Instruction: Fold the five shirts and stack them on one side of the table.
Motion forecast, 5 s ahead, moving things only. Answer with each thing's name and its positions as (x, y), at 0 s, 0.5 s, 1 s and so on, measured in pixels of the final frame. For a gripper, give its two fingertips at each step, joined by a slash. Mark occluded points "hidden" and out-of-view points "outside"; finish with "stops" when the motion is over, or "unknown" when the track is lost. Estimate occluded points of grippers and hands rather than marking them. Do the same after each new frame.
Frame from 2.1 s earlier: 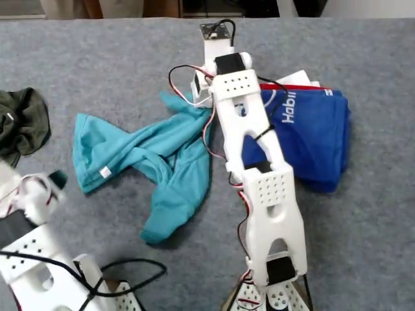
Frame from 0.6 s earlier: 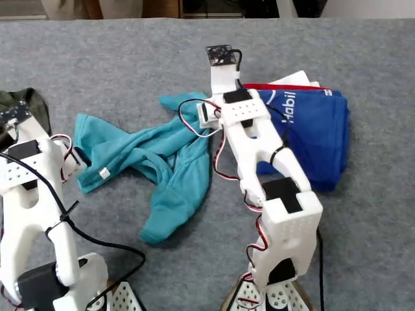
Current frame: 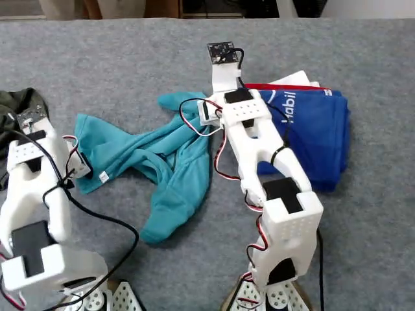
teal T-shirt: (156, 161) (156, 161) (152, 156) (149, 152) (139, 149) (137, 153) (150, 190) (156, 195) (159, 197) stops
left gripper: (93, 175)/(73, 179) (96, 174)/(91, 175) (83, 153)/(78, 155) (70, 133)/(65, 135) (53, 110)/(49, 113) (41, 121)/(37, 124) (45, 144)/(41, 147) (47, 158)/(42, 161) (48, 167)/(44, 169) (49, 167)/(45, 170) (51, 169)/(47, 172)
right gripper: (207, 117)/(213, 115) (207, 117)/(213, 115) (209, 113)/(214, 111) (210, 109)/(215, 107) (185, 141)/(190, 139) (170, 170)/(175, 167) (206, 222)/(211, 218) (188, 174)/(201, 167) (173, 141)/(191, 132) (164, 129)/(182, 121) (163, 131)/(177, 124)

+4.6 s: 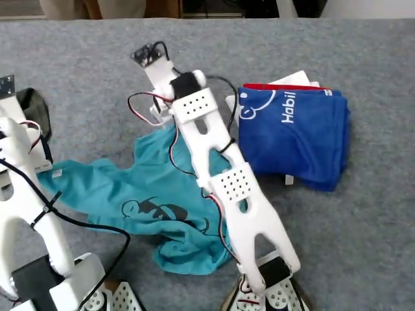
right gripper: (162, 126)/(180, 119) (163, 132)/(176, 125) (163, 128)/(173, 123) (162, 129)/(171, 125) (175, 154)/(182, 150) (193, 156)/(201, 153) (192, 143)/(203, 138) (198, 141)/(208, 137) (201, 135)/(210, 132) (195, 127)/(202, 124) (188, 120)/(194, 117)

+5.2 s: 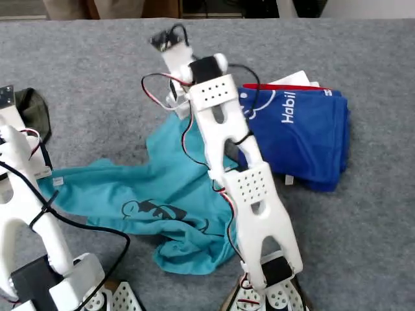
teal T-shirt: (163, 193) (159, 174) (136, 104) (176, 165) (164, 173) (131, 141) (131, 146) (138, 167) (139, 175) stops
left gripper: (49, 173)/(45, 176) (44, 161)/(40, 164) outside outside outside (10, 103)/(5, 106) (25, 109)/(19, 112) (57, 161)/(52, 164) (64, 196)/(58, 198) (67, 218)/(61, 221) (70, 225)/(65, 227)
right gripper: (185, 117)/(191, 114) (185, 73)/(191, 70) (224, 0)/(243, 0) outside outside (162, 1)/(170, 1) (167, 20)/(175, 17) (193, 92)/(199, 90) (208, 154)/(213, 150) (220, 199)/(225, 195) (226, 216)/(230, 212)

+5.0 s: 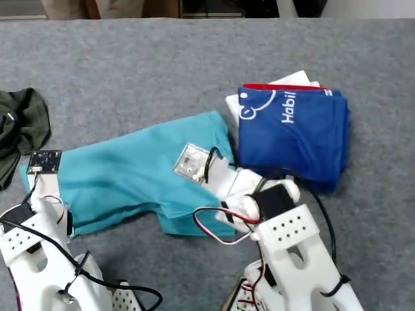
left gripper: (70, 225)/(65, 227) (67, 226)/(59, 229) (77, 228)/(55, 233) (52, 201)/(29, 207) (55, 186)/(34, 194) (53, 182)/(34, 192) (52, 176)/(32, 187) (62, 214)/(41, 222) (57, 232)/(38, 241) (42, 228)/(25, 242) (45, 230)/(28, 243)
right gripper: (226, 216)/(230, 212) (227, 220)/(232, 214) (217, 231)/(228, 214) (211, 217)/(224, 199) (199, 159)/(216, 147) (199, 131)/(218, 122) (204, 117)/(222, 108) (206, 130)/(223, 122) (211, 143)/(228, 133) (217, 145)/(233, 131) (210, 187)/(222, 170)

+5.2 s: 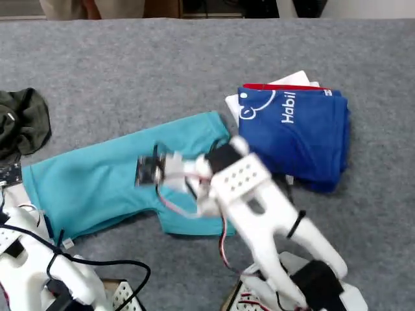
teal T-shirt: (138, 178) (138, 178) (137, 177) (132, 175) (127, 171) stops
right gripper: (204, 217)/(214, 198) (202, 238)/(206, 224) (199, 232)/(202, 226) (197, 205)/(199, 200) (193, 169)/(196, 163) (184, 152)/(188, 144) (175, 154)/(181, 143) (159, 168)/(165, 155) (165, 170)/(171, 157) (201, 140)/(209, 126) (203, 139)/(210, 125)

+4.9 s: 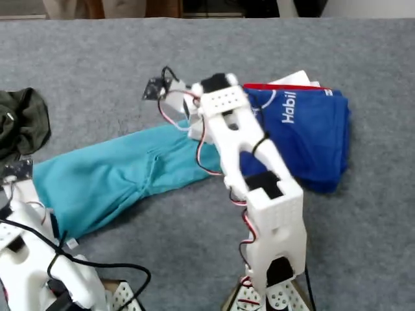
teal T-shirt: (125, 170) (125, 170) (129, 169) (133, 168) (141, 165) (165, 157) (175, 154) stops
left gripper: (58, 233)/(40, 245) (36, 205)/(21, 215) (54, 188)/(43, 195) (72, 172)/(64, 175) (103, 155)/(98, 155) (175, 140)/(169, 138) (207, 140)/(200, 138) (216, 137)/(203, 132) (186, 117)/(165, 115) (92, 156)/(76, 163) (62, 183)/(46, 192)
right gripper: (202, 143)/(210, 129) (204, 124)/(212, 110) (213, 122)/(222, 107) (221, 119)/(232, 103) (242, 115)/(254, 99) (296, 107)/(311, 92) (300, 107)/(315, 92) (298, 107)/(314, 92) (277, 112)/(292, 98) (200, 139)/(213, 125) (163, 152)/(175, 139)

